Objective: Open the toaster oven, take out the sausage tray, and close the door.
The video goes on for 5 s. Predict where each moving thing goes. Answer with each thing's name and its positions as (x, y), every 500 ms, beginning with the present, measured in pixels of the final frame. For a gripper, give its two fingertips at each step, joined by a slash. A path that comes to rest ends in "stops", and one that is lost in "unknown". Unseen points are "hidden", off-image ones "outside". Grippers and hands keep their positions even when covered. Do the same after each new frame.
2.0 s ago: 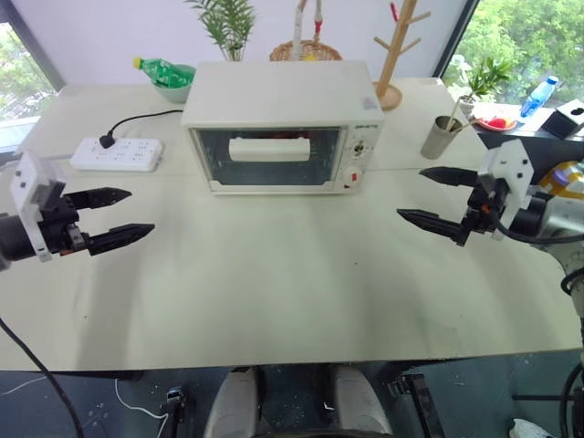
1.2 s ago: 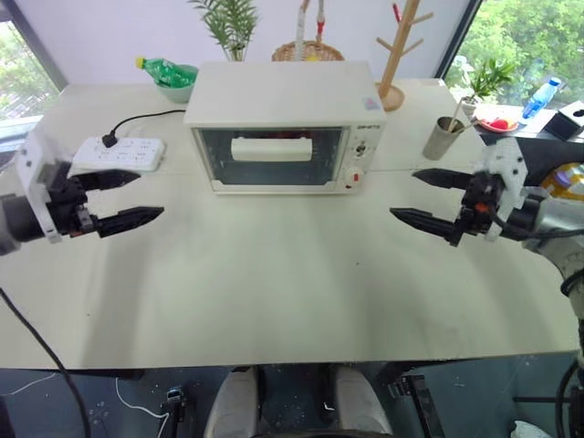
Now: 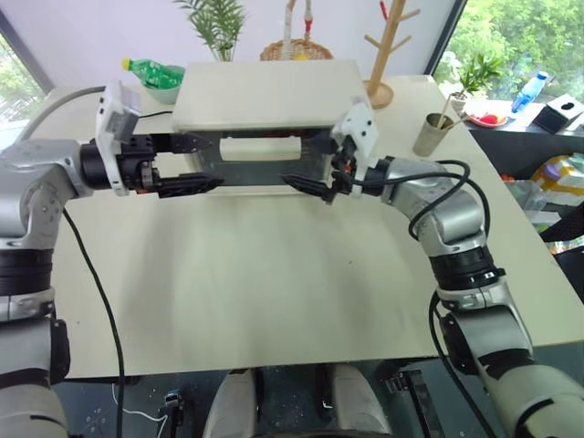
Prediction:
glass oven door with white handle: (261, 159) (261, 159) (261, 159) (258, 178) (258, 191) (260, 204) (261, 224) (263, 231) stops
left gripper: (214, 143)/(224, 181) (211, 130)/(226, 170) (212, 131)/(226, 169) (229, 143)/(232, 161) (236, 162)/(237, 167) (236, 184)/(237, 187) (245, 216)/(246, 219) (252, 224)/(253, 227) (225, 175)/(230, 187) (222, 180)/(238, 214) (201, 169)/(224, 200)
right gripper: (302, 143)/(279, 176) (298, 159)/(276, 193) (284, 151)/(259, 186) (284, 183)/(265, 221) (298, 200)/(279, 237) (321, 216)/(299, 251) (358, 212)/(332, 250) (349, 166)/(321, 204) (306, 151)/(292, 193) (294, 144)/(286, 180) (291, 144)/(284, 175)

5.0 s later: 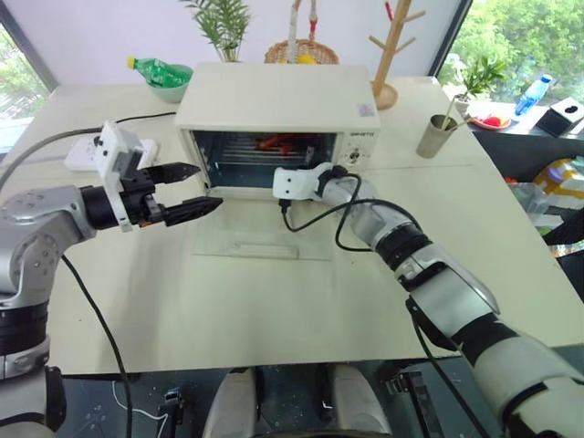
metal baking tray: (266, 146) (266, 146) (266, 146) (266, 146) (267, 152) (268, 158) (276, 172) (280, 185) (276, 208) (267, 230) (261, 239)
red sausage: (276, 140) (276, 140) (276, 140) (276, 140) (280, 146) (283, 152) (291, 169) (294, 179) (290, 196) (281, 214) (277, 222)
red sausage: (297, 142) (297, 142) (297, 142) (297, 142) (299, 150) (302, 157) (311, 172) (317, 179) (313, 193) (304, 207) (299, 212)
white toaster oven: (278, 129) (278, 129) (278, 129) (278, 129) (280, 127) (281, 125) (292, 126) (289, 126) (278, 127) stops
left gripper: (201, 169)/(224, 200) (205, 163)/(226, 193) (207, 160)/(229, 190) (211, 151)/(232, 183) (216, 144)/(234, 174) (222, 137)/(236, 165) (223, 138)/(238, 168) (224, 144)/(240, 172) (191, 177)/(201, 193) (197, 231)/(205, 237) (229, 235)/(232, 238)
right gripper: (291, 144)/(284, 175) (290, 149)/(285, 170) (289, 152)/(286, 164) (288, 154)/(287, 159) (288, 163)/(287, 167) (287, 172)/(287, 176) (296, 191)/(297, 195) (308, 201)/(308, 205) (309, 216)/(310, 220) (304, 232)/(305, 236) (301, 238)/(302, 241)

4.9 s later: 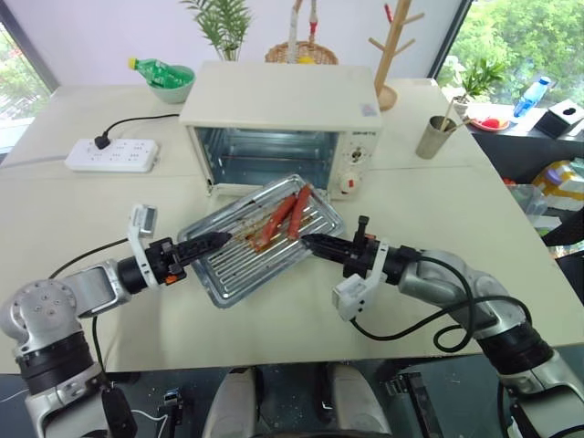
glass oven door with white handle: (266, 229) (266, 229) (266, 229) (266, 229) (266, 229) (266, 229) (266, 229) (264, 228) (263, 228) (261, 193) (271, 162)
metal baking tray: (261, 239) (262, 241) (246, 244) (198, 249) (189, 247) (164, 254) (126, 262) (89, 252) (75, 248) (77, 245) (128, 253)
red sausage: (276, 222) (278, 223) (267, 226) (243, 232) (237, 227) (215, 228) (179, 231) (141, 220) (126, 215) (127, 214) (183, 227)
red sausage: (298, 212) (301, 214) (286, 224) (265, 228) (258, 221) (237, 219) (201, 219) (163, 206) (148, 201) (150, 201) (204, 220)
left gripper: (228, 234)/(232, 237) (233, 239)/(234, 242) (222, 244)/(223, 246) (172, 251)/(172, 255) (165, 253)/(166, 256) (140, 264)/(142, 267) (101, 278)/(104, 281) (63, 274)/(65, 278) (47, 271)/(50, 275) (46, 268)/(48, 272) (98, 262)/(100, 266)
right gripper: (301, 237)/(302, 241) (301, 239)/(302, 242) (305, 217)/(308, 251) (337, 216)/(337, 248) (344, 215)/(344, 246) (350, 213)/(351, 244) (350, 215)/(352, 242) (348, 228)/(349, 238) (334, 238)/(334, 241) (323, 200)/(324, 203) (326, 193)/(327, 196)

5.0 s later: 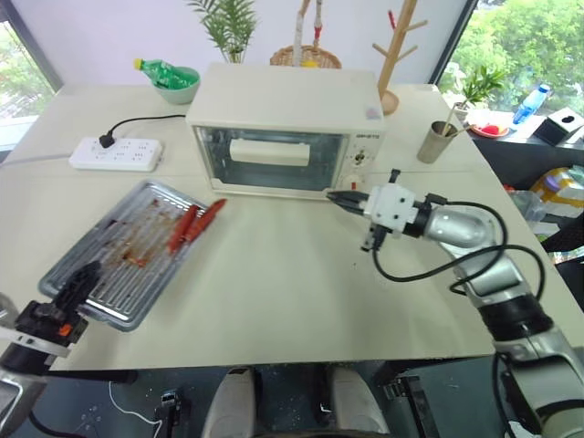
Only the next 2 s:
metal baking tray: (128, 253) (211, 259) (262, 266) (279, 268) (283, 267)
red sausage: (183, 227) (256, 255) (301, 274) (315, 281) (318, 283)
red sausage: (204, 220) (280, 256) (327, 284) (341, 292) (344, 295)
white toaster oven: (286, 131) (289, 129) (292, 129) (298, 130) (297, 130)
left gripper: (98, 262)/(100, 266) (178, 249)/(180, 253) (231, 244)/(231, 248) (253, 238)/(248, 242) (258, 235)/(250, 241)
right gripper: (326, 193)/(327, 196) (379, 246)/(381, 285) (408, 268)/(405, 321) (415, 266)/(405, 316) (413, 266)/(401, 314)

